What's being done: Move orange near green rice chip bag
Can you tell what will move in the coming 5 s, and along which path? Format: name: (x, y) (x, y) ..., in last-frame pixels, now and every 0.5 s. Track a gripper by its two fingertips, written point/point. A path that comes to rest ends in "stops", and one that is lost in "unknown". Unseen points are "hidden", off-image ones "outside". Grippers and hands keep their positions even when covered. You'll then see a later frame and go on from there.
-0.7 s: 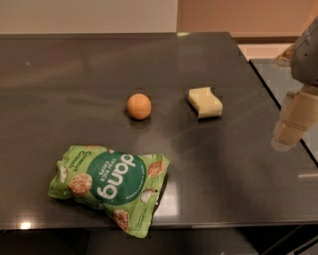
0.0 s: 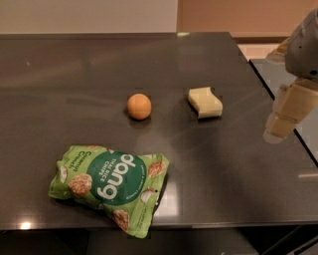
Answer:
robot gripper: (271, 139)/(268, 59) (240, 123)/(238, 51) (209, 108)/(209, 42) (176, 109)/(173, 47) (151, 116)/(145, 57) (141, 122)/(137, 67) (138, 126)/(133, 74) (136, 127)/(133, 81) (138, 120)/(134, 89) (140, 114)/(135, 93) (135, 119)/(126, 96)

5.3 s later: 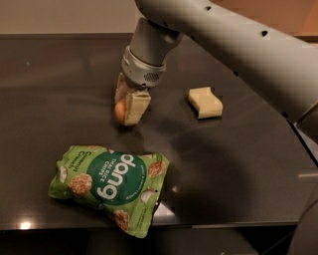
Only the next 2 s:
orange: (127, 111) (119, 119) (115, 124) (112, 126) (110, 129)
robot gripper: (129, 123)/(118, 100) (124, 131)/(109, 108) (123, 137)/(102, 111) (124, 141)/(96, 110) (126, 146)/(90, 109)

